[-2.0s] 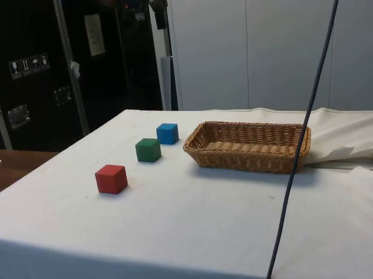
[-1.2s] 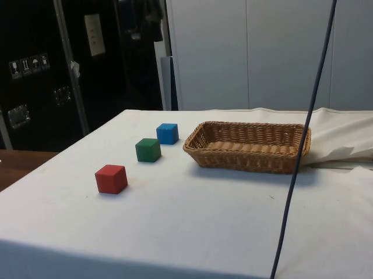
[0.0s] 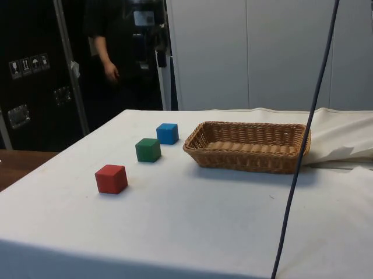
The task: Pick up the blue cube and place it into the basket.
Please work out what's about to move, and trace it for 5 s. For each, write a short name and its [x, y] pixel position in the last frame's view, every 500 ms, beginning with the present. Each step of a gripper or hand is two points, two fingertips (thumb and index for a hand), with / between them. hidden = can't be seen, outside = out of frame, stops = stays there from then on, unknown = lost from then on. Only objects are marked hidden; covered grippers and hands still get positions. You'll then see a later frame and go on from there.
robot gripper: [146, 78]/[162, 66] [149, 86]/[163, 74] [152, 95]/[165, 82] [154, 101]/[167, 88] [158, 110]/[170, 97] [160, 116]/[171, 104] [163, 123]/[174, 111] [164, 129]/[174, 117] [164, 133]/[174, 122] [164, 135]/[174, 123] [162, 136]/[172, 125]
human hand on the left: [119, 76]/[117, 82] [113, 79]/[111, 85] [107, 81]/[105, 88] [107, 82]/[105, 88] [108, 82]/[106, 88] [109, 80]/[108, 86] [111, 78]/[109, 84] [110, 76]/[109, 82] [111, 77]/[110, 82] [111, 76]/[109, 82] [103, 78]/[101, 85]

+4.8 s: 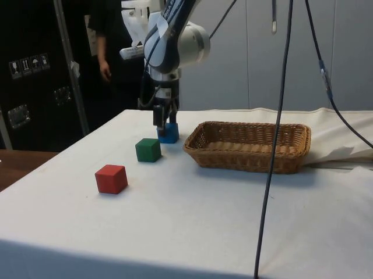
blue cube: [168, 133] [168, 133] [168, 130] [167, 124] [169, 118] [172, 113] [175, 109] [180, 104] [186, 101] [192, 98] [200, 97]
robot gripper: [161, 136]/[173, 124] [163, 137]/[172, 127] [164, 135]/[171, 125] [163, 129]/[171, 119] [165, 123]/[173, 113] [169, 118]/[176, 109] [172, 113]/[179, 104] [176, 108]/[183, 99] [182, 105]/[189, 96] [189, 102]/[196, 93] [197, 101]/[203, 93]
human hand on the left: [110, 75]/[108, 81] [91, 83]/[90, 90] [80, 88]/[79, 95] outside outside outside outside outside outside outside outside
human hand on the right: outside outside [116, 106]/[120, 112] [68, 115]/[75, 125] outside outside outside outside outside outside outside

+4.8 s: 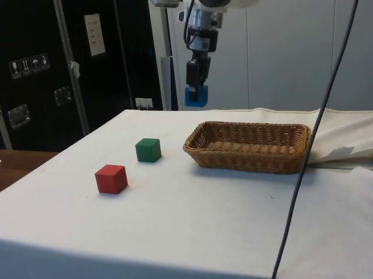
blue cube: [196, 96] [206, 98] [216, 101] [226, 105] [231, 109] [235, 113] [241, 118] [245, 124] [245, 133] [245, 136] [246, 140]
robot gripper: [193, 100]/[199, 92] [203, 102]/[209, 94] [214, 105]/[218, 96] [224, 109]/[227, 100] [229, 113]/[232, 104] [234, 118]/[236, 108] [239, 123]/[241, 114] [244, 130]/[245, 120] [245, 139]/[245, 129] [244, 143]/[246, 132] [245, 147]/[246, 136]

